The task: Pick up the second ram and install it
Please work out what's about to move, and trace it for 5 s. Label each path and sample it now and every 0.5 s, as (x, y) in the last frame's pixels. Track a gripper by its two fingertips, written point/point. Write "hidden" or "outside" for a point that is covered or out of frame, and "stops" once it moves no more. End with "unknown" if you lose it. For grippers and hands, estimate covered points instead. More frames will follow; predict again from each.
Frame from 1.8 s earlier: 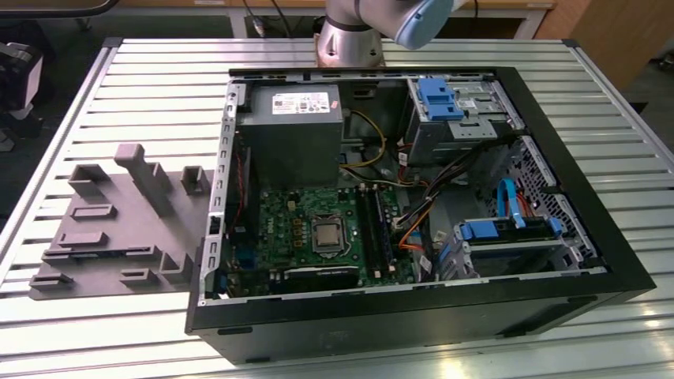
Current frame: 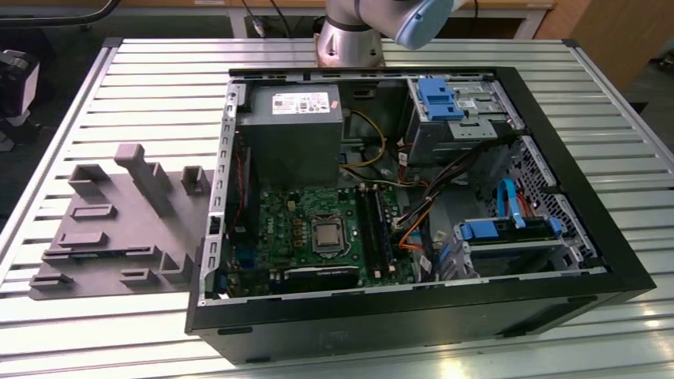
gripper: (33, 141)/(33, 141) (32, 144)/(32, 144) (31, 145)/(31, 145) (30, 147)/(29, 147) (29, 148)/(28, 148) (28, 150)/(27, 150) (27, 151)/(26, 151) (26, 152)/(25, 152) stops

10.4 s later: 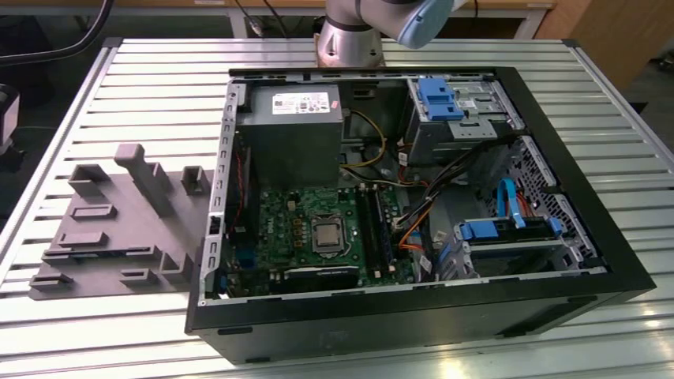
gripper: (17, 169)/(17, 169) (17, 170)/(16, 170) (17, 171)/(16, 171) (17, 173)/(17, 173) (19, 175)/(19, 175) (21, 177)/(20, 177) stops

